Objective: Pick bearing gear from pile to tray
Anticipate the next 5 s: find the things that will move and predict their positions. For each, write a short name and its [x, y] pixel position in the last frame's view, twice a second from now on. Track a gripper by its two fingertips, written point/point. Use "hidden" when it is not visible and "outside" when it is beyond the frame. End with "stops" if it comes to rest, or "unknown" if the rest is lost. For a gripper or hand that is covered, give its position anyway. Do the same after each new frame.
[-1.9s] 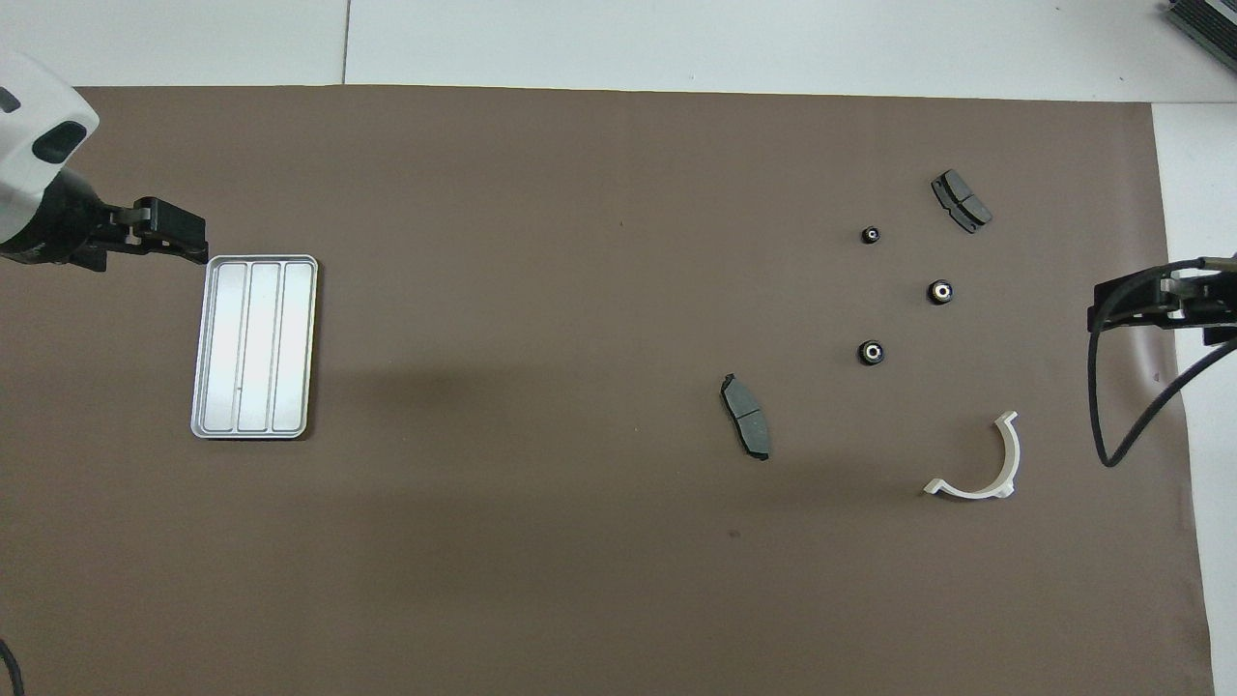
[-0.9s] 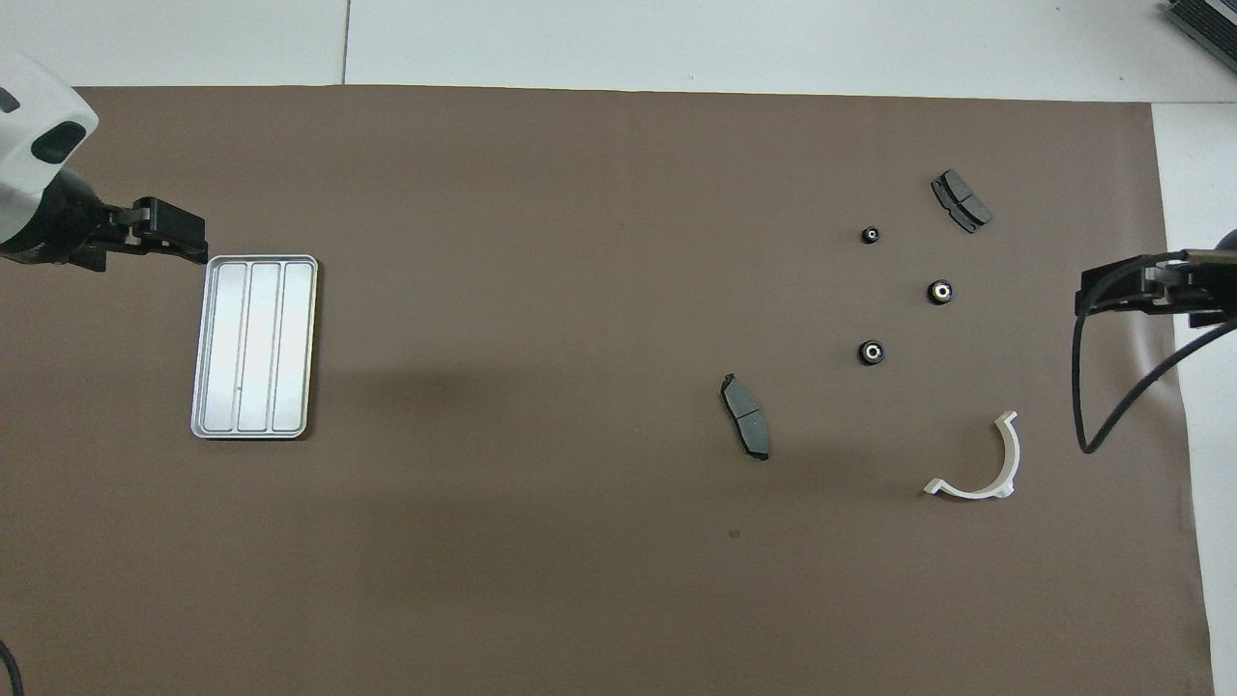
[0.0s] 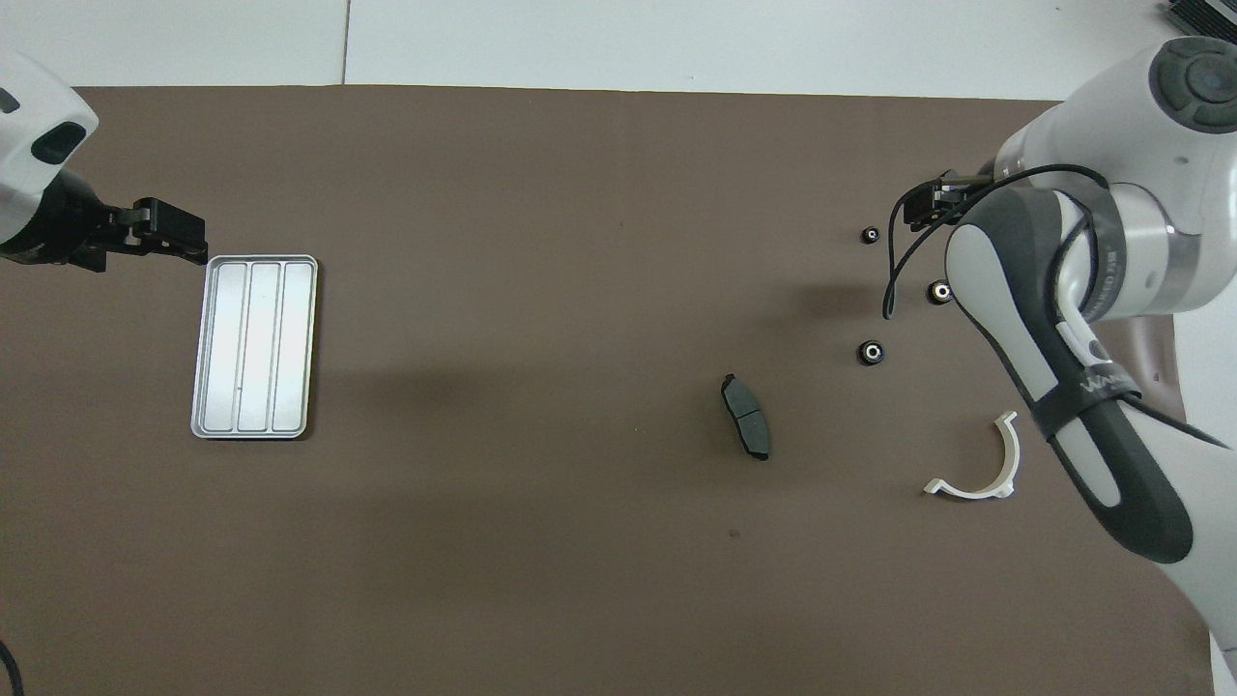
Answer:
robot's left gripper: [195, 250]/[98, 258] [195, 250]/[98, 258] [195, 250]/[97, 257] [195, 250]/[97, 257] [195, 250]/[97, 257] [195, 250]/[98, 257] [194, 250]/[96, 257] [193, 250]/[96, 257] [194, 251]/[97, 258] [195, 257]/[97, 264] [230, 258]/[135, 261]
robot's right gripper: [998, 222]/[920, 221] [918, 222]/[851, 232] [907, 219]/[847, 234] [892, 231]/[852, 241] [892, 232]/[854, 242] [881, 235]/[866, 239] [879, 228]/[863, 230] [738, 256]/[720, 252] [599, 329]/[583, 321] [572, 356]/[556, 349] [603, 352]/[558, 334]

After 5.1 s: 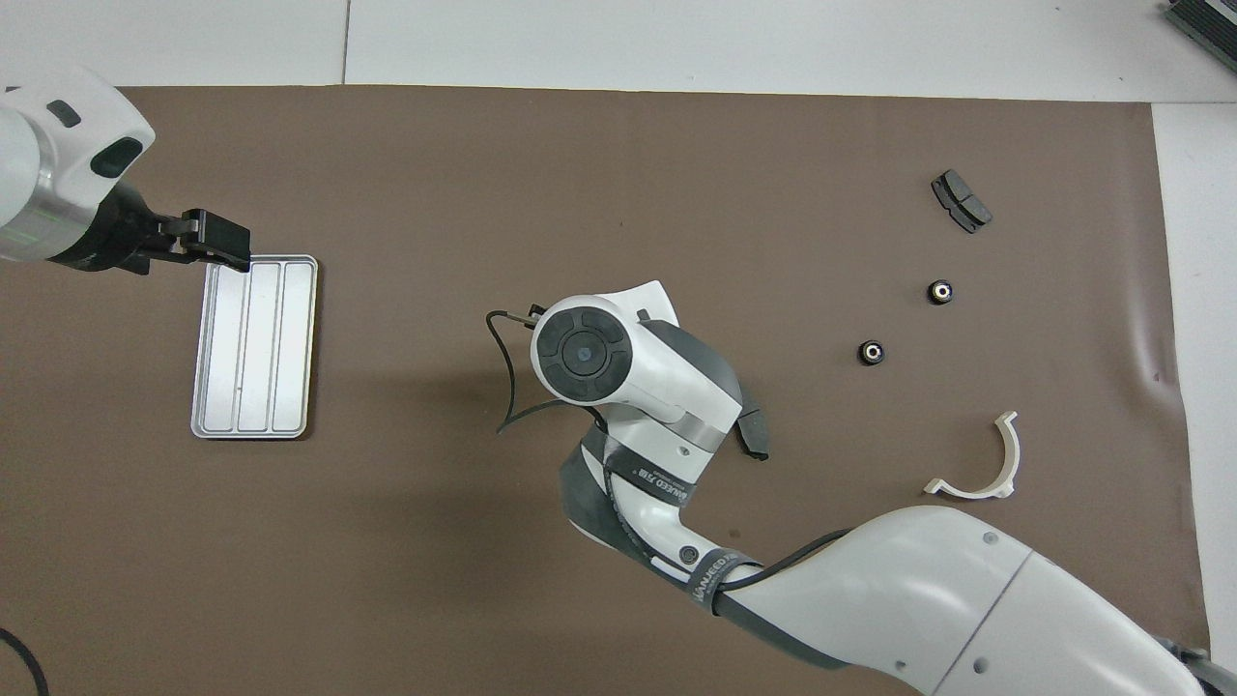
small black bearing gear: hidden [566, 363] [566, 363] [566, 363] hidden hidden hidden hidden [396, 273] [283, 289] [235, 310]
robot's left gripper: [240, 258]/[145, 260] [371, 249]/[285, 256] [535, 288]/[459, 290] [589, 314]/[523, 316] [596, 346]/[540, 349] [585, 352]/[549, 354] [580, 357]/[550, 358] [573, 359]/[556, 360] [475, 290]/[457, 293] [265, 279]/[246, 280] [267, 306]/[232, 306]
robot's right gripper: [617, 344]/[566, 323] [779, 268]/[702, 254] [950, 250]/[877, 261] [981, 263]/[921, 291] [976, 270]/[921, 300] [961, 280]/[925, 299] [952, 283]/[931, 294] [937, 271]/[913, 277] [851, 265]/[825, 263] [706, 293]/[680, 285] [603, 321]/[580, 308]

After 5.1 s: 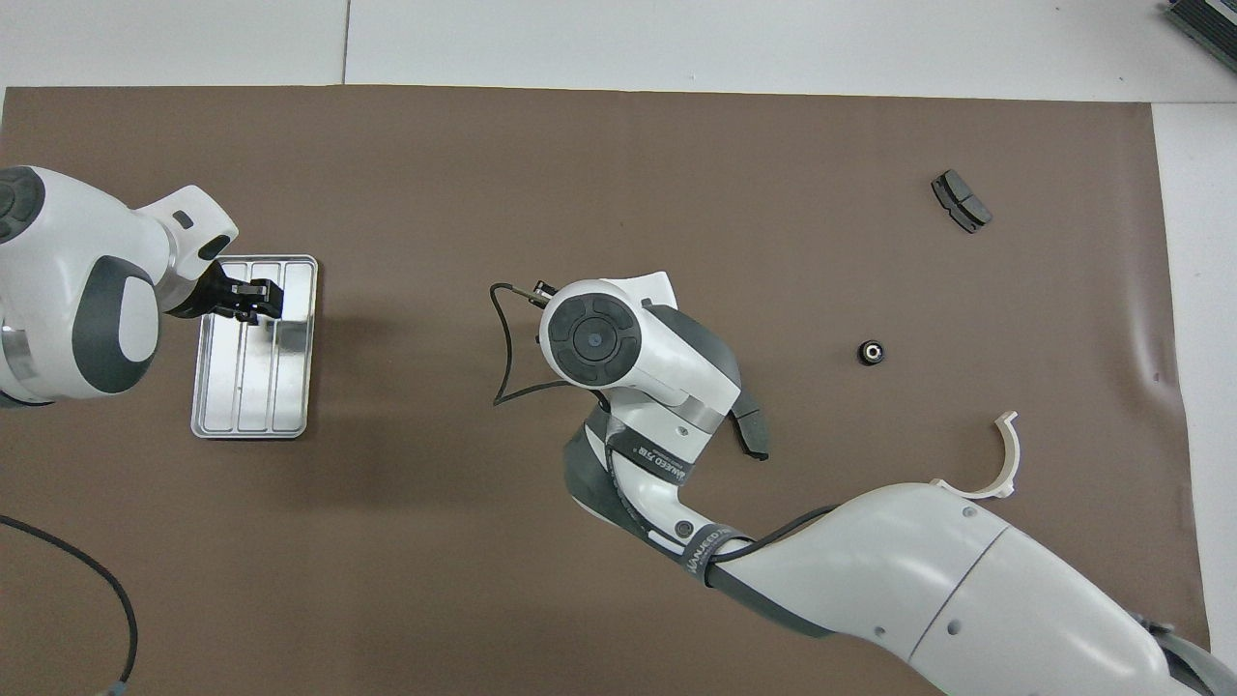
black bearing gear with silver hub: hidden hidden hidden [578, 311] hidden hidden hidden hidden hidden [420, 271] [282, 288]
robot's left gripper: [271, 305]/[229, 305] [322, 283]/[252, 286] [426, 272]/[363, 282] [553, 288]/[493, 290] [596, 305]/[539, 300] [606, 307]/[552, 299] [604, 309]/[555, 301] [601, 311]/[561, 304] [582, 302]/[558, 298] [433, 258]/[408, 257] [270, 292]/[245, 288]
robot's right gripper: [597, 319]/[575, 307] [591, 314]/[563, 297] [654, 290]/[591, 262] [816, 250]/[740, 241] [907, 293]/[839, 307] [902, 339]/[843, 362] [888, 353]/[850, 369] [889, 353]/[853, 369] [891, 353]/[856, 369] [891, 350]/[858, 365] [885, 350]/[864, 359]

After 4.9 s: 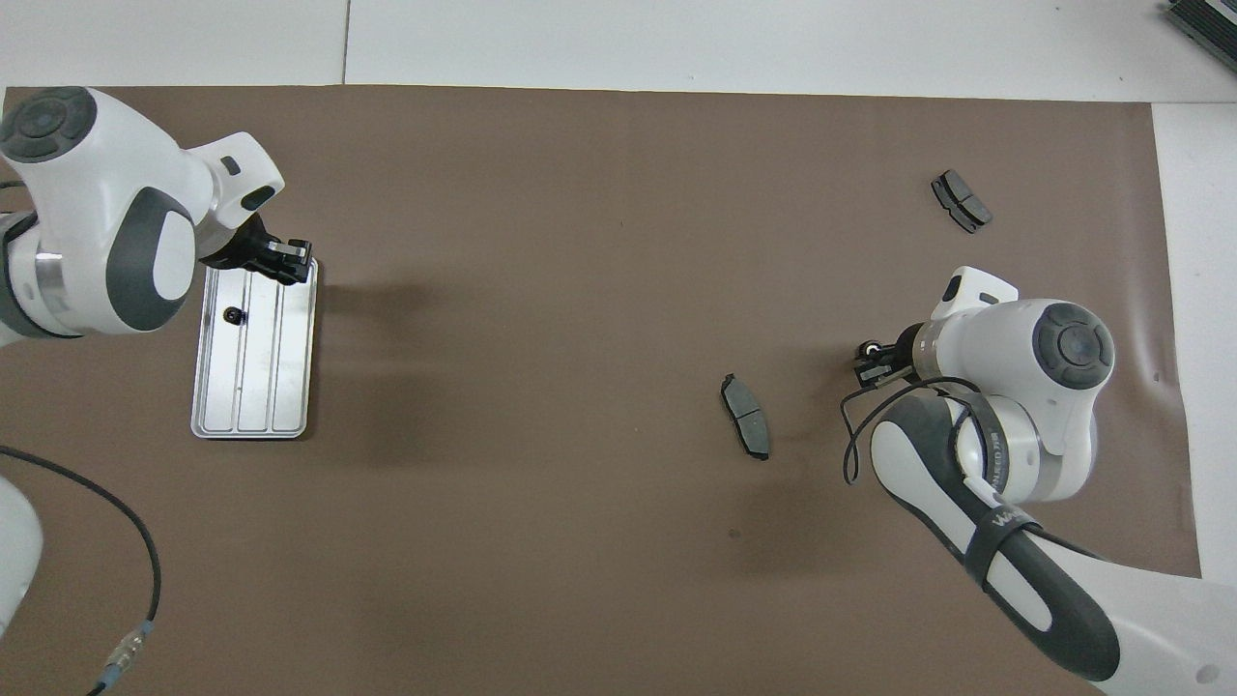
black bearing gear with silver hub: [288, 273] [267, 327] [269, 329] [271, 331] hidden hidden hidden [271, 331] stops
black bearing gear with silver hub: [870, 352] [870, 346] [764, 315] [673, 288] hidden hidden [590, 348] [590, 348] hidden hidden hidden
robot's left gripper: [299, 270]/[273, 267] [273, 322]/[249, 318] [286, 312]/[228, 304] [374, 278]/[304, 279] [429, 278]/[359, 285] [452, 275]/[381, 283] [532, 254]/[461, 264] [603, 282]/[534, 282] [622, 327]/[561, 323] [613, 341]/[567, 340] [601, 341]/[576, 340]
robot's right gripper: [888, 350]/[861, 361] [885, 346]/[863, 353] [844, 292]/[817, 289] [679, 314]/[654, 303] [608, 347]/[586, 336] [617, 360]/[573, 339] [727, 305]/[656, 285] [882, 253]/[802, 243] [1059, 264]/[968, 254] [1209, 332]/[1102, 325] [1194, 343]/[1090, 336]

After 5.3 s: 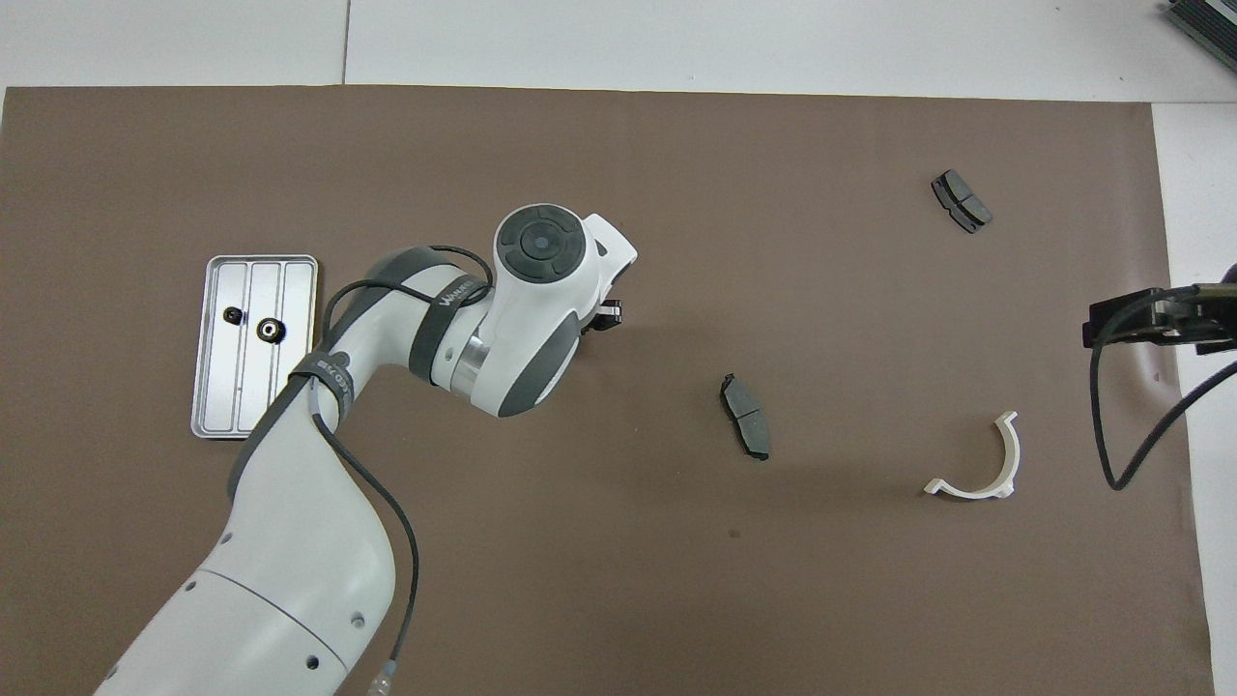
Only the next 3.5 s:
black bearing gear with silver hub: hidden [385, 257] [283, 329] [284, 395] [289, 412] stops
robot's left gripper: [580, 324]/[556, 325] [399, 247]/[371, 251] [284, 332]/[257, 331] [298, 393]/[272, 392] [302, 401]/[268, 399] [304, 367]/[233, 364] [261, 307]/[180, 305] [189, 285]/[92, 283]

